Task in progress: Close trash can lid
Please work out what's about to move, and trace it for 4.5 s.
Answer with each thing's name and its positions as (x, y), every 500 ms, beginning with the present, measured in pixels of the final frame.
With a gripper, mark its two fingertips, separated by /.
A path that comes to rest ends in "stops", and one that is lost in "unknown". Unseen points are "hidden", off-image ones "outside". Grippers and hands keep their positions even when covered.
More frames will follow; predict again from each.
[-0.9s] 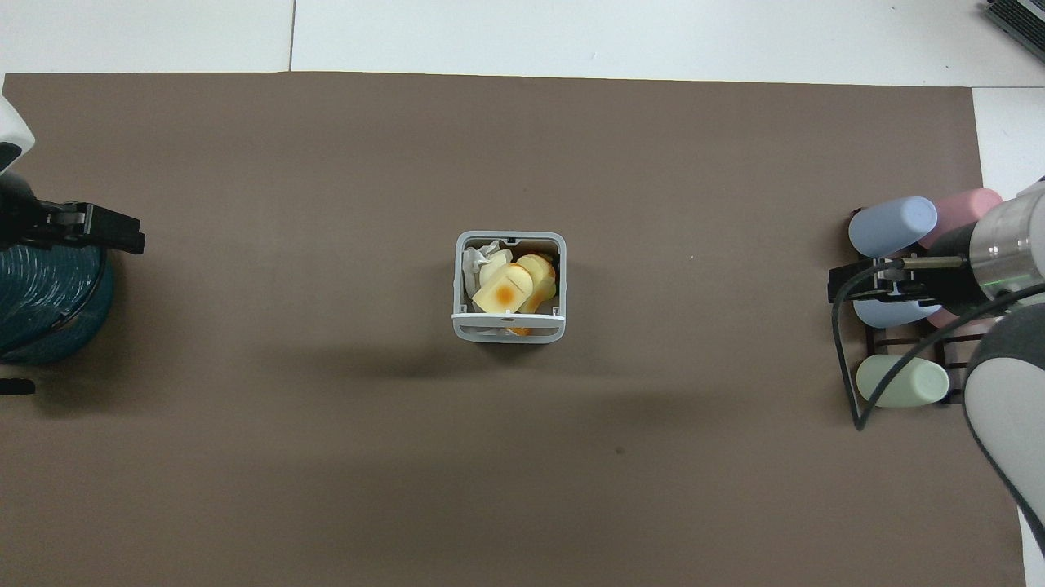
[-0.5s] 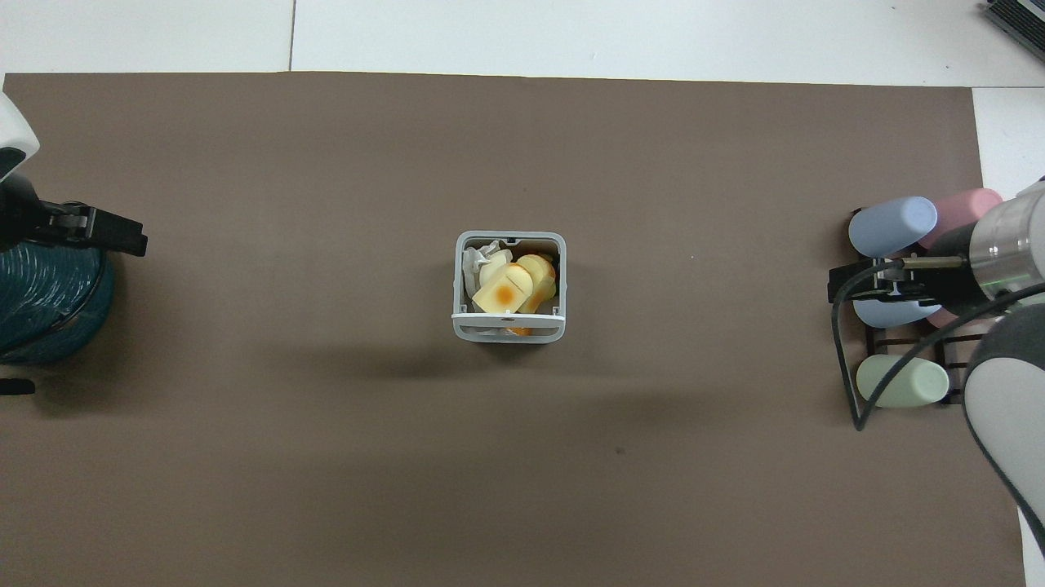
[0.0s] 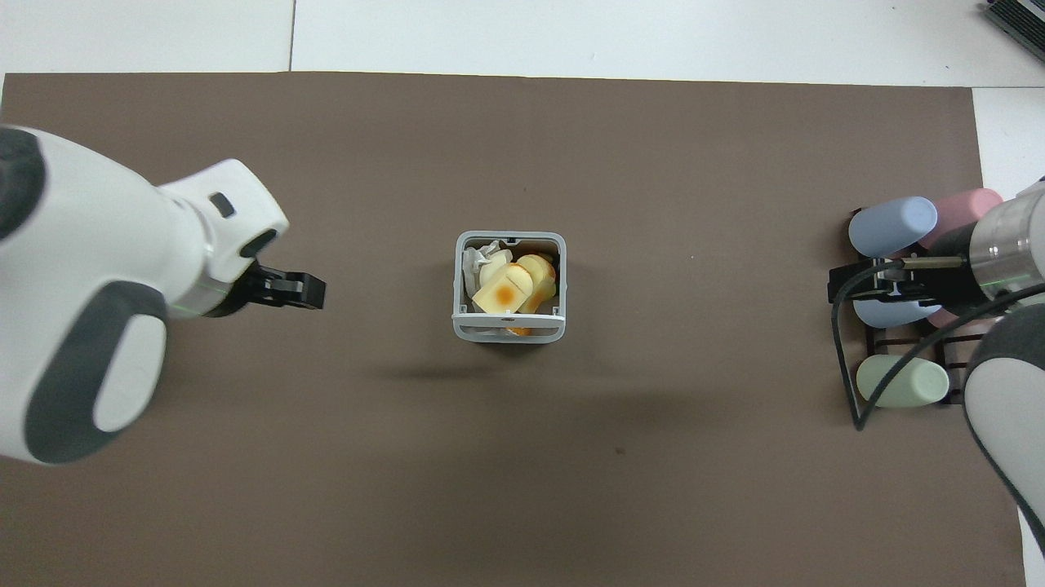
white trash can lid: (509, 323) (509, 323) (509, 312) (509, 297) (509, 287) stops
left gripper: (323, 289)/(322, 303) (412, 353)/(412, 370) (485, 328)/(485, 343) (520, 294)/(522, 309) (524, 266)/(527, 281) (529, 261)/(533, 275) (515, 254)/(518, 268) (444, 229)/(446, 244) (254, 230)/(252, 253) (147, 243)/(145, 257)

